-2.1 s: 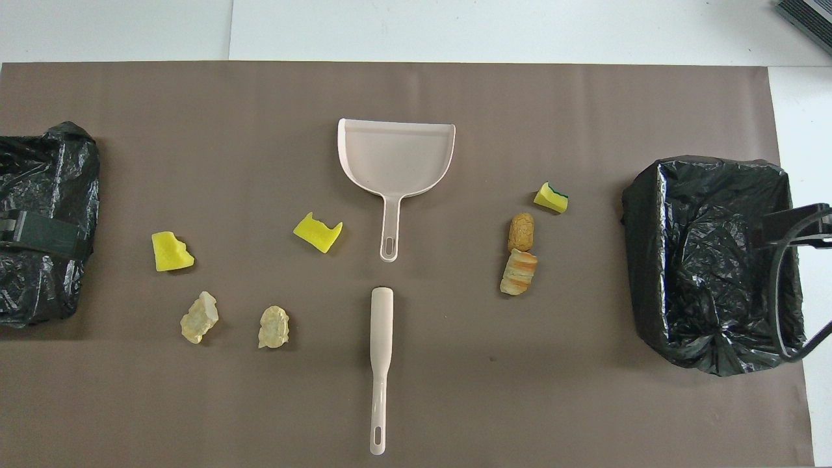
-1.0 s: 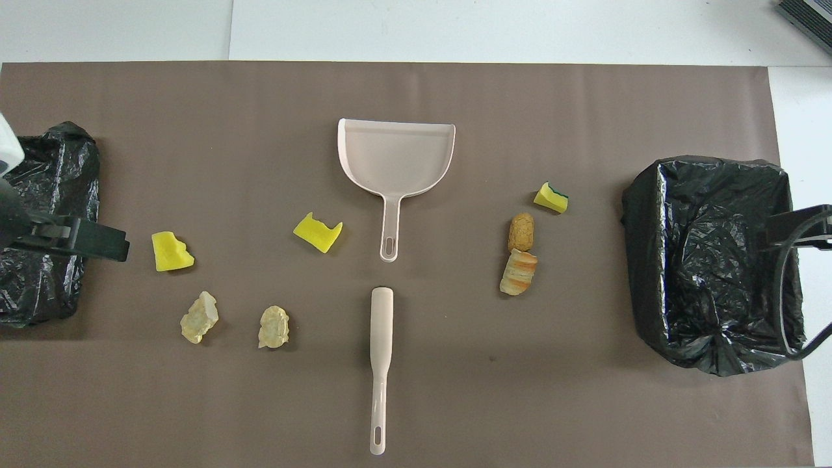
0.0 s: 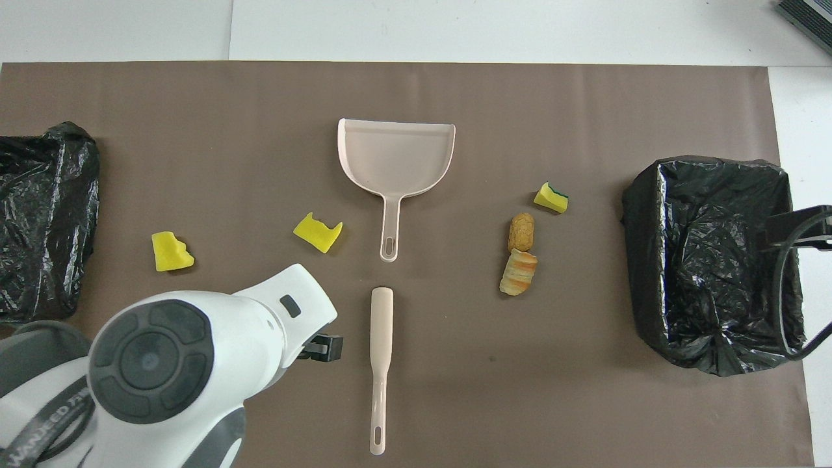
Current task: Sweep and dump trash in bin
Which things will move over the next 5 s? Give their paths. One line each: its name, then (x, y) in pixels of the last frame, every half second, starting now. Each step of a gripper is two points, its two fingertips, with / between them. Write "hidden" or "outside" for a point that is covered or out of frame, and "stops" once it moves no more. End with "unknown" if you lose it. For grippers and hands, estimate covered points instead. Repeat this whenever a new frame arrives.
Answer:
beige dustpan: (395, 169) (395, 169) (395, 169) (395, 169) (395, 169) (395, 169) (395, 169) (395, 169) (395, 169) (393, 169) (396, 140)
beige hand brush: (381, 367) (381, 367) (381, 367) (377, 366) (343, 339) (299, 305) (249, 308) (177, 329) (170, 341) (186, 344) (202, 289)
yellow sponge chunk: (172, 252) (172, 252) (172, 252) (172, 252) (172, 252) (172, 252) (172, 252) (172, 252) (172, 252) (172, 252) (184, 235)
notched yellow sponge piece: (317, 234) (317, 234) (317, 234) (317, 234) (317, 233) (304, 213) stops
long pale food scrap: hidden (199, 317) (199, 317) (199, 317) (199, 317) (199, 317) hidden (199, 317) (199, 316) (201, 308) (231, 263)
robot's left gripper: (356, 359)/(297, 350) (398, 401)/(347, 391) (395, 401)/(355, 394) (381, 398)/(367, 396) (346, 363)/(333, 363) (296, 335)/(283, 338) (241, 329)/(226, 333) (193, 361)/(177, 369) (222, 373)/(212, 386) (233, 335)/(226, 348) (242, 296)/(233, 308)
robot's right gripper: outside/(764, 242) outside/(765, 243) outside/(757, 264) (795, 246)/(720, 242) (650, 211)/(586, 200) (507, 200)/(455, 185) (437, 220)/(388, 206) (412, 230)/(363, 226) (408, 235)/(375, 235) (399, 233)/(383, 233) (440, 213)/(424, 219)

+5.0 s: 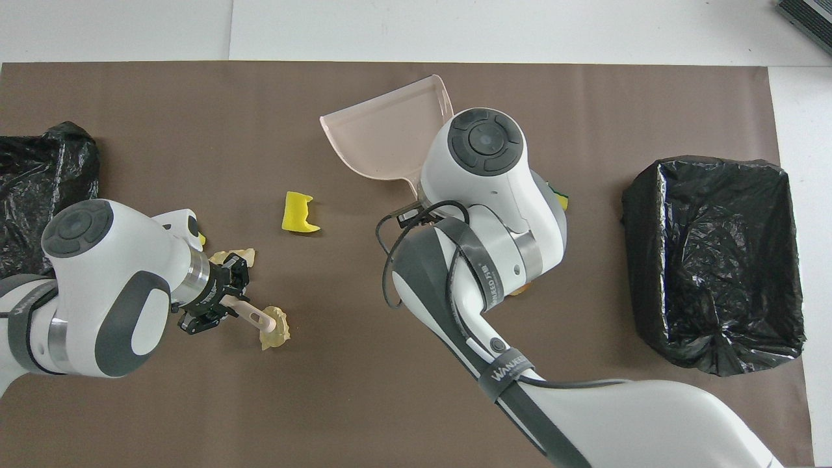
beige dustpan: (397, 138) (410, 223) (412, 258) (411, 278) (410, 275) stops
beige hand brush: (203, 285) (243, 325) (255, 346) (251, 297) (250, 282) (182, 258) (162, 271) (228, 301) (306, 318) (373, 329) (356, 325)
yellow sponge chunk: (185, 234) hidden (183, 233) (183, 233) hidden hidden (197, 245) (249, 265) (326, 281) (407, 282) (385, 296)
long pale food scrap: (233, 260) hidden (234, 259) hidden hidden (234, 259) (238, 263) (276, 269) (346, 271) (406, 257) (400, 272)
oval pale food scrap: (273, 328) (273, 328) (273, 324) (270, 273) (273, 268) (273, 268) (273, 268) (302, 262) (357, 249) (364, 242) (365, 243)
robot's left gripper: (242, 297)/(233, 309) (273, 349)/(262, 361) (306, 347)/(300, 361) (295, 291)/(289, 304) (281, 292)/(271, 305) (162, 267)/(147, 273) (167, 308)/(152, 309) (253, 333)/(239, 334) (335, 350)/(321, 352) (384, 360)/(370, 360) (364, 354)/(349, 355)
robot's right gripper: (445, 213)/(429, 220) (494, 255)/(487, 270) (490, 283)/(487, 300) stops

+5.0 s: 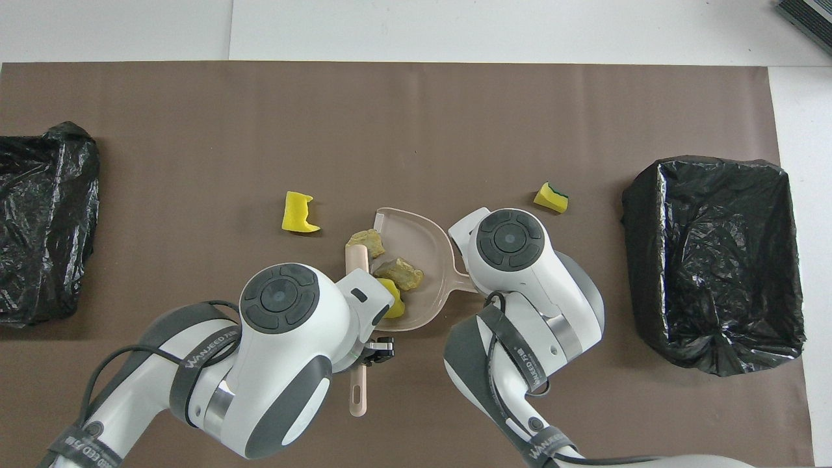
beige hand brush: (358, 326) (339, 308) (334, 279) (382, 308) (391, 296) (386, 296) (381, 292) (233, 211) (255, 219) (299, 250) (354, 297)
yellow sponge chunk: (387, 298) (365, 282) (356, 264) (408, 287) (413, 287) (400, 291) (391, 295) (391, 295) (391, 295) (391, 295) (416, 300)
notched yellow sponge piece: (299, 213) (299, 213) (299, 213) (299, 213) (299, 213) (299, 213) (299, 213) (299, 213) (312, 227) (331, 248) (383, 290)
long pale food scrap: (399, 273) (404, 267) (405, 269) (430, 269) stops
oval pale food scrap: (365, 243) (367, 243) (370, 246) (412, 254) stops
robot's left gripper: (369, 358)/(354, 359) (322, 308)/(308, 309) (343, 309)/(329, 309) (399, 339)/(385, 339) (403, 326)/(388, 328) (407, 332)/(393, 335) (354, 302)/(340, 305) (232, 240)/(218, 240) (257, 238)/(244, 236) (311, 290)/(298, 287) (363, 334)/(349, 332)

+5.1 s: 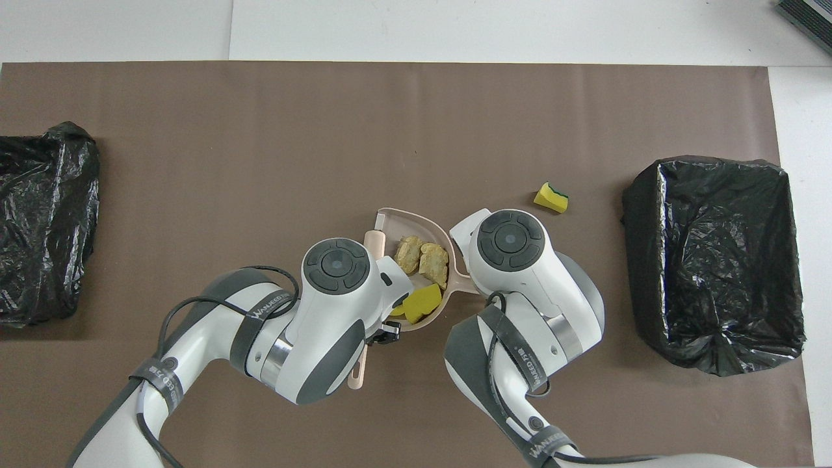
beige dustpan: (413, 272) (413, 272) (413, 272) (420, 268) (438, 248) (523, 223) (716, 223) (821, 251) (827, 262) stops
beige hand brush: (365, 307) (373, 307) (368, 308) (353, 347) (351, 395) (359, 424) stops
yellow sponge chunk: (422, 302) (425, 300) (424, 301) (427, 297) (442, 278) (526, 257) (720, 262) (826, 290) (827, 296) (810, 297) (799, 296)
notched yellow sponge piece: (395, 299) (400, 300) (396, 299) (391, 288) (402, 262) (486, 237) (681, 242) (793, 278) (797, 294) (759, 297) (750, 298)
long pale food scrap: (433, 264) (433, 264) (433, 264) (439, 259) (459, 240) (543, 217) (681, 205) hidden (827, 240) (786, 257) (730, 248)
oval pale food scrap: (408, 254) (408, 254) (408, 254) (414, 250) (431, 229) (514, 202) (705, 202) (809, 233) (796, 246) (730, 274) (714, 281)
robot's left gripper: (371, 339)/(358, 337) (377, 337)/(364, 336) (365, 350)/(350, 348) (346, 389)/(330, 389) (360, 452)/(345, 453) (369, 465)/(354, 466) (369, 463)/(355, 465) (369, 426)/(332, 429) (318, 330)/(257, 332) (203, 285)/(127, 280) (139, 267)/(56, 259)
robot's right gripper: (496, 281)/(493, 298) (496, 281)/(493, 298) (496, 281)/(493, 298) (497, 281)/(494, 297) (531, 257)/(526, 273) (645, 226)/(642, 244) outside outside outside outside outside

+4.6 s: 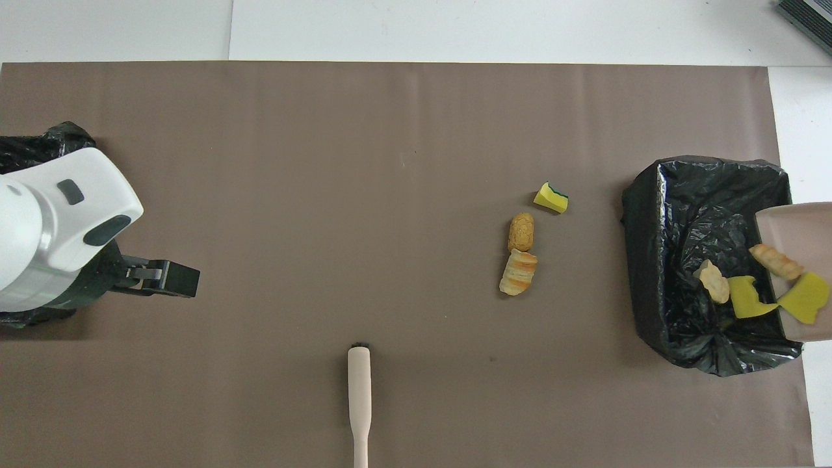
beige dustpan: (819, 269) (827, 268) (830, 257) (785, 226) (679, 167) (570, 140) (467, 160) (396, 181) (366, 186) stops
yellow sponge chunk: (806, 298) (797, 295) (774, 282) (774, 282) hidden (774, 282) stops
long pale food scrap: (776, 261) (719, 244) (719, 250) (719, 250) hidden hidden (719, 250) stops
robot's left gripper: (178, 286)/(99, 280) (137, 262)/(55, 253) (135, 260)/(53, 250) (135, 251)/(53, 241) (121, 243)/(38, 236) (117, 242)/(34, 236) (115, 242)/(32, 235) (115, 242)/(32, 235) (115, 242)/(32, 235) (115, 242)/(32, 235) (125, 242)/(43, 234)
robot's right gripper: outside outside outside outside (791, 210)/(774, 228) (611, 224)/(591, 231) (487, 240)/(468, 241) (390, 269)/(373, 270) (375, 257)/(358, 257) (378, 254)/(352, 254) (377, 315)/(322, 318)

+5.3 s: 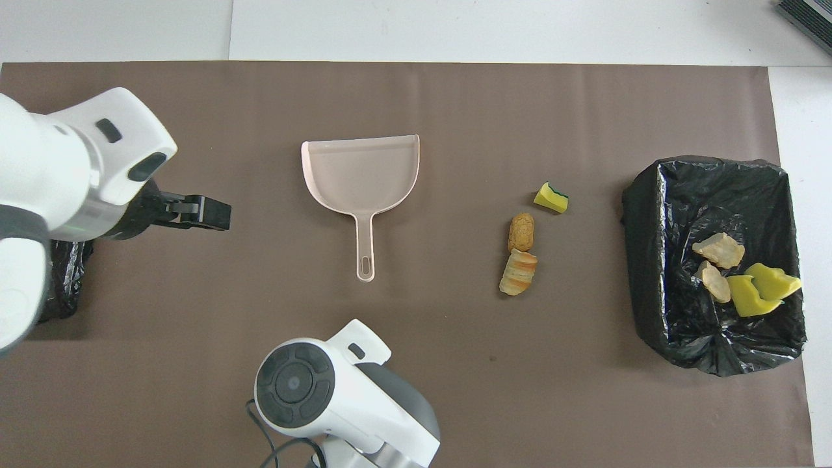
beige dustpan: (361, 186) (361, 186) (361, 186) (361, 186) (350, 190) (331, 196) (329, 241) (358, 281) (377, 297) stops
beige hand brush: (360, 424) (360, 424) (360, 424) (361, 423) (412, 406) (495, 377) (575, 278) (569, 246) (519, 267) (478, 288) (449, 306)
small yellow-green sponge piece: (551, 198) (551, 198) (551, 198) (551, 198) (551, 198) (551, 198) (551, 198) (543, 200) (504, 221) (456, 252) (411, 285)
brown nugget: (521, 231) (521, 231) (521, 231) (521, 231) (521, 231) (521, 231) (521, 231) (521, 231) (487, 248) (438, 272) (390, 296)
striped bread piece: (519, 272) (519, 272) (519, 272) (519, 272) (519, 272) (519, 272) (519, 272) (519, 272) (503, 283) (494, 290) (494, 291)
robot's left gripper: (220, 218)/(149, 213) (334, 231)/(277, 223) (375, 236)/(326, 231) (382, 237)/(337, 234) (365, 231)/(349, 230) (309, 243)/(293, 236) (279, 284)/(268, 269) (304, 320)/(296, 304) (328, 333)/(320, 317) stops
robot's right gripper: (369, 395)/(313, 399) outside outside outside outside (513, 448)/(496, 449) (612, 306)/(597, 311) (605, 272)/(591, 277) (531, 308)/(518, 311) (476, 333)/(463, 336) (449, 359)/(437, 361)

